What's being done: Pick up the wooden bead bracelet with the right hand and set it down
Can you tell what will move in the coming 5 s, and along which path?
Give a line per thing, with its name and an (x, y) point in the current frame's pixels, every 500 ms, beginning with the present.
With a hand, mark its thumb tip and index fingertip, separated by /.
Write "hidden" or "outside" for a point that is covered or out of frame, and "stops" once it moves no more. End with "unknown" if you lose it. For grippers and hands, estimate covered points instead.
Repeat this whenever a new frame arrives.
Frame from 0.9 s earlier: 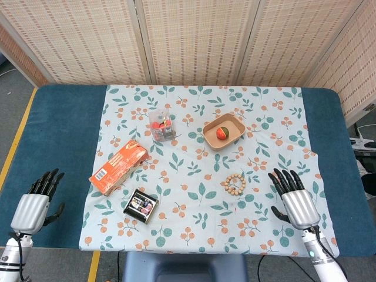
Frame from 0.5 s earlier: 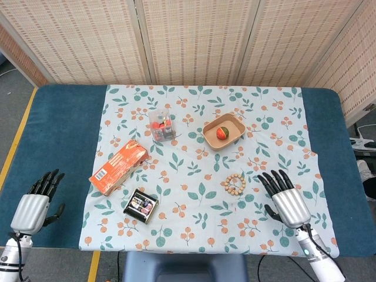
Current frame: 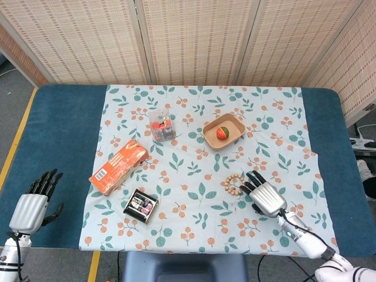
wooden bead bracelet: (235, 184) (235, 184) (235, 186) (237, 189) (236, 194) (226, 200) (226, 187) (228, 181) (223, 191) (220, 188) (222, 187)
right robot hand: (253, 205)/(240, 187) (246, 200)/(234, 186) (241, 198)/(233, 188) (240, 197)/(233, 188) (237, 197)/(234, 191) (226, 199)/(226, 194) (225, 187)/(229, 186) (227, 177)/(230, 180) (225, 178)/(221, 192) (225, 178)/(215, 191) (224, 181)/(219, 193)

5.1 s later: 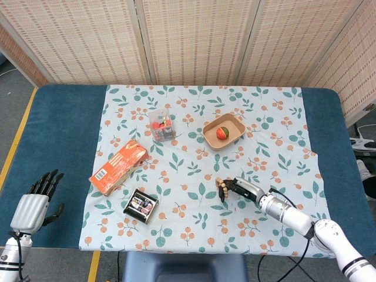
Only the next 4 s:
wooden bead bracelet: (222, 187) (227, 183) (226, 189) (224, 186) (218, 190) (223, 189) (227, 185) (234, 174) (232, 179)
right robot hand: (224, 182)/(220, 194) (236, 186)/(223, 189) (236, 189)/(224, 193) (233, 186)/(222, 188) (221, 185)/(217, 194) (228, 188)/(224, 195) (235, 184)/(227, 190) (240, 175)/(234, 176) (236, 180)/(232, 180)

